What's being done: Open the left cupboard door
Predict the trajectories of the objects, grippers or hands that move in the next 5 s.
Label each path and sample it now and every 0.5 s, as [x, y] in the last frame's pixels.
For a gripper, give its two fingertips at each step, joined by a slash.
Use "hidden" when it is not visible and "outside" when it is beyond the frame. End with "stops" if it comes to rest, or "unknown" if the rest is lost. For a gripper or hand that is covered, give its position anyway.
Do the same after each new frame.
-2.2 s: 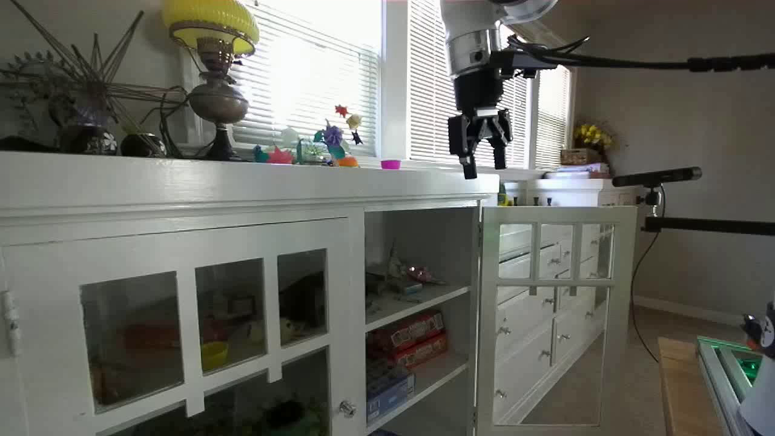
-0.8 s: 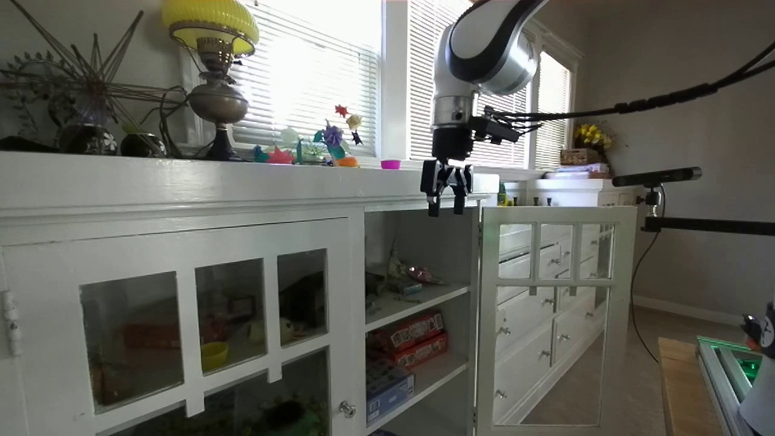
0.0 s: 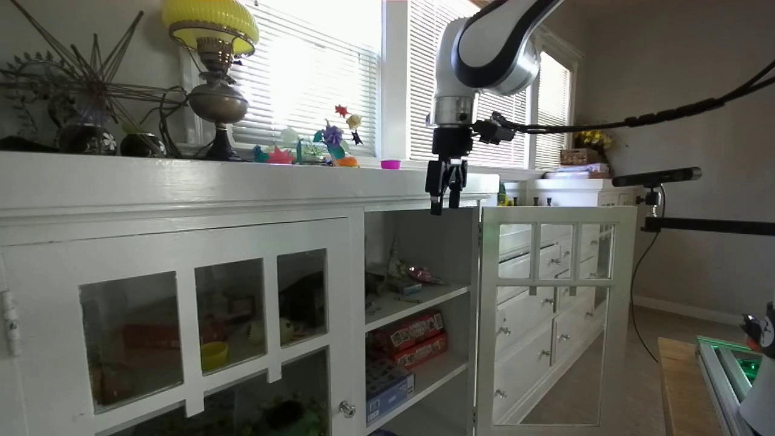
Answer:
gripper: [453, 208]/[437, 214] [418, 205]/[401, 213] [372, 207]/[349, 211] [377, 235]/[357, 243] [417, 239]/[402, 250] [391, 239]/[379, 250] [379, 237]/[367, 248] [388, 240]/[376, 250] [374, 238]/[362, 248] stops

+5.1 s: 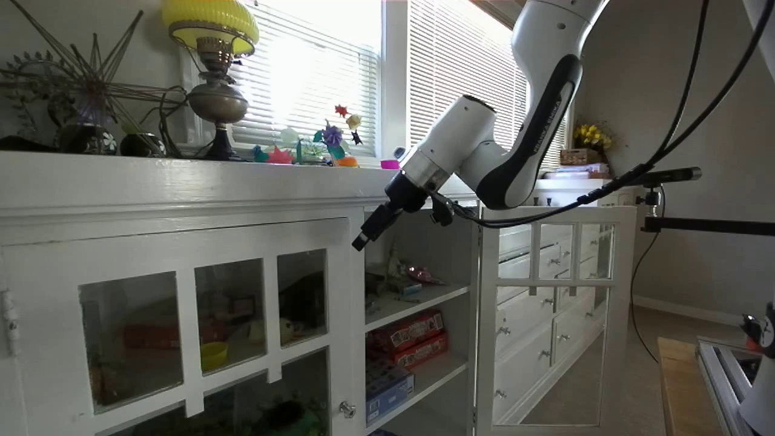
gripper: [370, 239]/[357, 248] [371, 241]/[358, 250] [371, 241]/[358, 250] [370, 239]/[356, 248] [366, 241]/[351, 250] [357, 245]/[343, 254] [353, 250]/[339, 259] [352, 253]/[339, 263] [350, 263]/[343, 274] [357, 268]/[352, 281] [366, 265]/[358, 277]

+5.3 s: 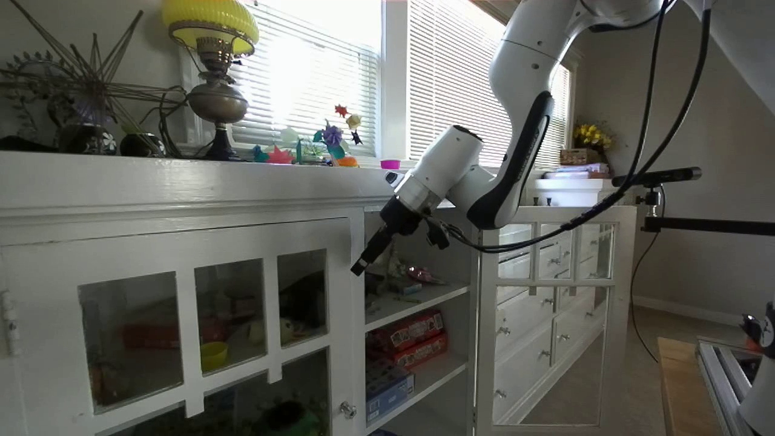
gripper: [364, 261]/[356, 273] [359, 257]/[350, 268] [355, 259]/[346, 270] [352, 265]/[343, 276] [354, 266]/[348, 278] [359, 269]/[359, 282] [362, 273]/[366, 288] [368, 282]/[378, 299] [377, 288]/[394, 307] [382, 287]/[400, 308] [396, 278]/[414, 300]

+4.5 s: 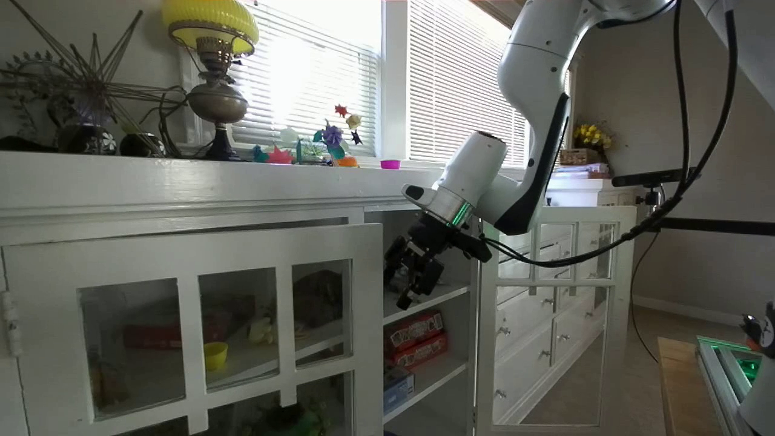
white glass-paned cupboard door: [208, 346] [208, 346] [208, 346] [208, 346] [209, 346] [211, 347] [213, 348] [216, 349] [218, 352] [220, 354] [220, 358]
gripper: [383, 286]/[401, 308] [396, 277]/[413, 299] [390, 275]/[396, 287] [378, 272]/[379, 273] [369, 278]/[369, 278] [373, 283]/[373, 283] [380, 291]/[380, 291] [390, 308]/[390, 308] [397, 321]/[398, 321] [395, 333]/[396, 333] [390, 365]/[390, 366]

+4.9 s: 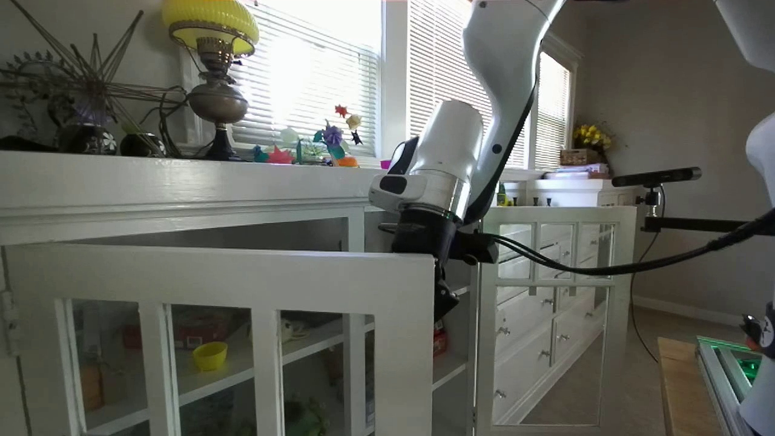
white glass-paned cupboard door: [220, 357] [217, 361] [214, 364] [212, 365] [212, 365] [212, 365] [212, 365] [212, 365] [211, 365] [210, 366] [205, 368]
gripper: [391, 360]/[391, 360] [388, 378]/[389, 379] [396, 315]/[396, 316] [386, 259]/[386, 258] [356, 300]/[356, 300] [339, 249]/[339, 249] [357, 258]/[357, 259] [379, 297]/[379, 298] [384, 328]/[384, 328] [390, 352]/[390, 352] [393, 369]/[394, 369]

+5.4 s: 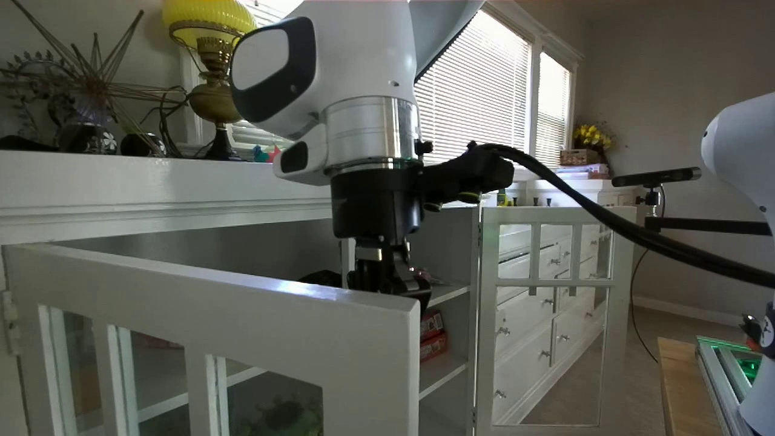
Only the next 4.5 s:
white glass-paned cupboard door: [201, 369] [185, 375] [166, 380] [139, 384] [107, 384] [69, 382] [32, 377] [14, 356] hidden [12, 327]
gripper: [390, 382]/[391, 383] [372, 406]/[372, 406] [334, 427]/[334, 428] outside outside outside outside outside outside outside

